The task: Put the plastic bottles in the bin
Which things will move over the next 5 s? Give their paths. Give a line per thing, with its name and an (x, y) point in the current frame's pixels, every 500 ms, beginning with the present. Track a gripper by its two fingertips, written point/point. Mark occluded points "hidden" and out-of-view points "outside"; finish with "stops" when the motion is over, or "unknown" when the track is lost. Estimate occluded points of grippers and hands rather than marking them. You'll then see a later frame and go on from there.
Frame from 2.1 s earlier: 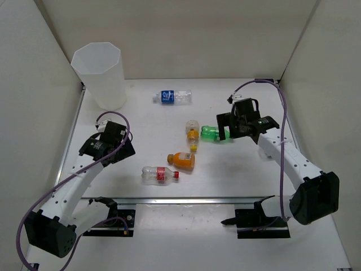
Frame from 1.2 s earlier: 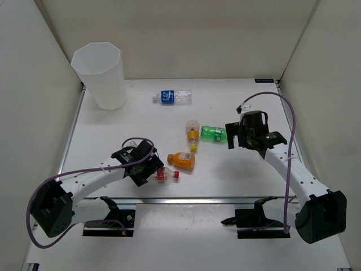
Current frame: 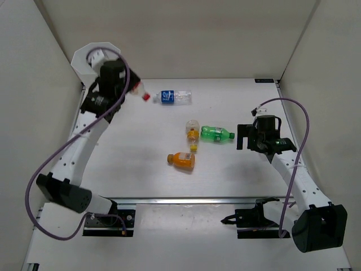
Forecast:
clear bottle with red label: (132, 85) hidden (74, 53) hidden hidden hidden hidden hidden hidden hidden hidden
clear bottle with black label: hidden (271, 149) (271, 149) (271, 149) (271, 149) (270, 149) (258, 143) (226, 133) (211, 136) (203, 135) (196, 126)
robot's left gripper: (121, 85)/(133, 74) (78, 49)/(88, 38) (68, 55)/(80, 38) (111, 50)/(132, 41) (160, 133)/(177, 134) (153, 139)/(170, 138) (159, 139)/(176, 141) (196, 136)/(209, 142) (204, 141)/(215, 145) (204, 146)/(213, 148) (189, 131)/(199, 132)
robot's right gripper: (239, 143)/(261, 143) (242, 136)/(264, 137) (246, 137)/(268, 140) (271, 143)/(291, 155) (274, 138)/(289, 153) (277, 139)/(289, 155) (267, 139)/(275, 147) (215, 123)/(225, 126) (202, 127)/(212, 129) (199, 126)/(209, 129) (203, 118)/(220, 122)

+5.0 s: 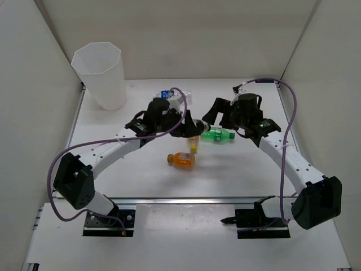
green bottle: (217, 134) (217, 134) (217, 134) (217, 134) (217, 134) (217, 134) (216, 135) (207, 125) (194, 118) (183, 119) (171, 111)
robot's left gripper: (189, 131)/(199, 132) (116, 58)/(129, 51) (88, 61)/(100, 50) (123, 65)/(142, 58) (145, 152)/(162, 151) (133, 156)/(150, 153) (135, 149)/(152, 146) (161, 127)/(177, 124) (175, 113)/(189, 110) (176, 110)/(187, 107) (156, 97)/(168, 92)
robot's right gripper: (204, 118)/(220, 122) (228, 106)/(246, 111) (235, 121)/(254, 129) (226, 129)/(245, 136) (213, 136)/(226, 124) (218, 143)/(225, 128) (219, 145)/(223, 135) (214, 127)/(221, 118) (191, 128)/(197, 119) (183, 132)/(188, 123) (181, 129)/(192, 115)

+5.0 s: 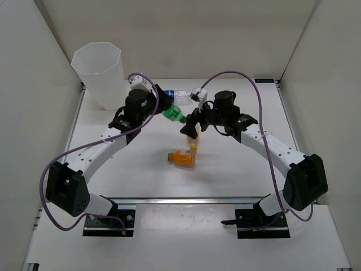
clear bottle with yellow cap: (192, 134) (192, 134) (192, 134) (192, 134) (192, 134) (194, 133) (189, 128) (183, 123) (177, 128) (176, 128) (138, 85)
robot's left gripper: (160, 101)/(172, 97) (77, 38)/(91, 25) (78, 54)/(92, 41) (92, 48)/(111, 37) (129, 126)/(147, 121) (132, 144)/(148, 138) (152, 130)/(168, 126) (166, 123)/(180, 120) (165, 117)/(179, 114) (169, 115)/(180, 112) (130, 78)/(144, 73)
robot's right gripper: (181, 130)/(191, 116) (199, 117)/(214, 108) (209, 119)/(225, 113) (201, 124)/(219, 119) (188, 135)/(206, 133) (188, 137)/(198, 136) (182, 132)/(190, 127) (178, 131)/(184, 125) (173, 136)/(177, 129) (171, 136)/(176, 130) (177, 125)/(186, 114)

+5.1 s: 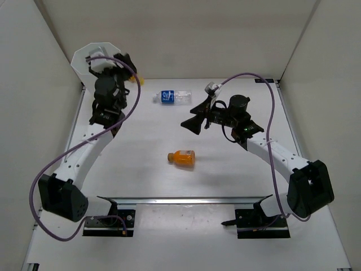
orange bottle: (182, 158) (182, 158) (182, 158) (182, 158) (182, 158) (183, 158) (178, 149) (169, 136) (166, 138) (160, 131) hidden
robot's left gripper: (111, 61)/(126, 54) (78, 39)/(91, 28) (53, 25)/(67, 8) (68, 26)/(85, 11) (129, 100)/(148, 95) (125, 141)/(142, 133) (142, 148)/(156, 140) (155, 139)/(169, 130) (162, 132)/(172, 127) (161, 128)/(170, 123) (110, 75)/(122, 67)
robot's right gripper: (181, 123)/(189, 111) (192, 121)/(203, 113) (198, 119)/(209, 115) (198, 121)/(210, 115) (183, 156)/(188, 138) (185, 165)/(189, 149) (179, 156)/(185, 145) (168, 145)/(175, 135) (166, 149)/(171, 138) (164, 147)/(169, 136) (173, 135)/(183, 118)

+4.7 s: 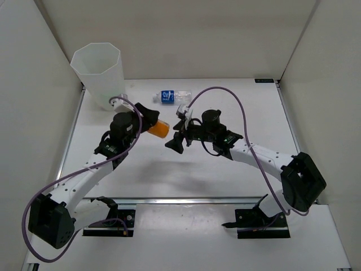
orange bottle: (156, 127) hidden hidden (97, 69) hidden hidden hidden hidden hidden hidden hidden
clear bottle with blue label: (173, 97) (173, 97) (173, 97) (173, 97) (173, 97) (172, 97) (168, 97) (160, 97) (145, 106) (146, 112) (140, 115)
robot's left gripper: (148, 116)/(157, 111) (85, 42)/(98, 31) (77, 39)/(87, 28) (72, 45)/(85, 29) (98, 50)/(116, 41) (130, 122)/(147, 118) (121, 138)/(138, 132) (116, 143)/(133, 136) (112, 141)/(128, 132) (132, 114)/(147, 109) (145, 115)/(161, 114)
robot's right gripper: (165, 144)/(173, 128) (190, 128)/(201, 113) (211, 121)/(224, 111) (213, 123)/(226, 117) (202, 108)/(215, 99) (191, 95)/(199, 84) (181, 103)/(187, 92) (172, 102)/(178, 88) (159, 118)/(161, 106) (173, 107)/(175, 94) (202, 133)/(208, 121)

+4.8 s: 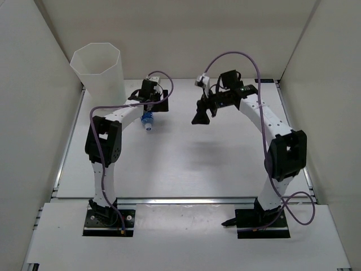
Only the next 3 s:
clear bottle with blue label: (148, 111) (129, 120) (116, 125) (129, 100) (118, 41) hidden hidden
robot's left gripper: (150, 108)/(165, 108) (136, 109)/(153, 104) (111, 135)/(123, 123) (124, 128)/(133, 121) (111, 36)/(124, 28) (87, 56)/(101, 43) (110, 79)/(129, 71)
robot's right gripper: (192, 122)/(197, 111) (208, 124)/(218, 115) (223, 119)/(236, 114) (231, 124)/(247, 120) (233, 128)/(250, 127) (235, 126)/(253, 125) (241, 130)/(261, 132)

